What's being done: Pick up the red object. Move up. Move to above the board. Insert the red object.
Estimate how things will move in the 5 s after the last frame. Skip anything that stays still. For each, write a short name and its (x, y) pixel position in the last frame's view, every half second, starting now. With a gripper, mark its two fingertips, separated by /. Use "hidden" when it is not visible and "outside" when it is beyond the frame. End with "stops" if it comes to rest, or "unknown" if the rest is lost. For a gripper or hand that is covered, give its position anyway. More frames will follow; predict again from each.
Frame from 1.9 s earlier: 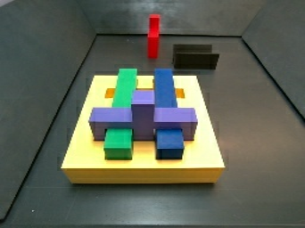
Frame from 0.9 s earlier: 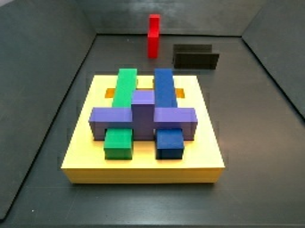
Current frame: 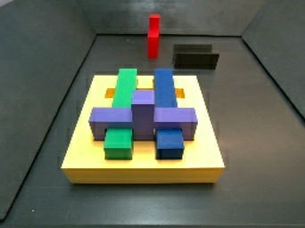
red three-pronged block: (153, 37) (153, 37) (153, 37) (153, 37) (153, 37) (153, 38) (153, 38) (153, 37) (153, 28) hidden hidden
robot gripper: outside outside outside (159, 26)/(159, 19) (156, 27)/(157, 21) (154, 28)/(155, 23) (154, 28)/(155, 23) (154, 27)/(155, 22) (154, 18)/(155, 13) outside outside

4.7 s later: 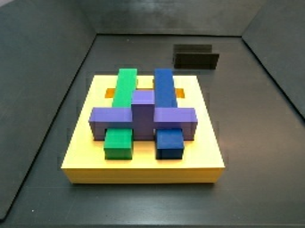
red three-pronged block: hidden hidden (168, 0) (176, 1) (162, 0) (151, 1) (145, 11) (143, 28) (140, 44) (140, 54) (141, 59)
robot gripper: outside outside outside outside outside outside outside outside (152, 32)/(126, 32) (152, 39)/(128, 39) (153, 45)/(129, 46)

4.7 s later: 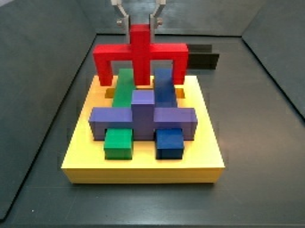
red three-pronged block: (141, 57) (141, 61) (142, 65) (142, 68) (142, 70) (142, 70) (142, 71) (142, 71) (143, 71) (146, 72) (144, 71)
robot gripper: (152, 42)/(129, 43) (153, 47)/(130, 48) (154, 53)/(131, 52) (154, 57)/(131, 56) (153, 59)/(130, 58) (154, 59)/(130, 59) (154, 59)/(131, 59) (154, 60)/(131, 60) (155, 60)/(132, 60) (158, 60)/(135, 60) (155, 60)/(132, 60)

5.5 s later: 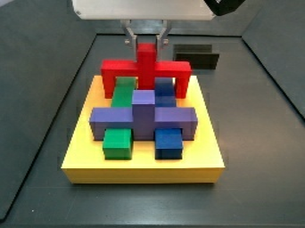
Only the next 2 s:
red three-pronged block: (146, 72) (148, 69) (145, 70) (143, 73) (144, 79)
robot gripper: (158, 61)/(135, 60) (160, 57)/(137, 57) (157, 59)/(134, 58) (155, 62)/(132, 61) (155, 69)/(133, 69)

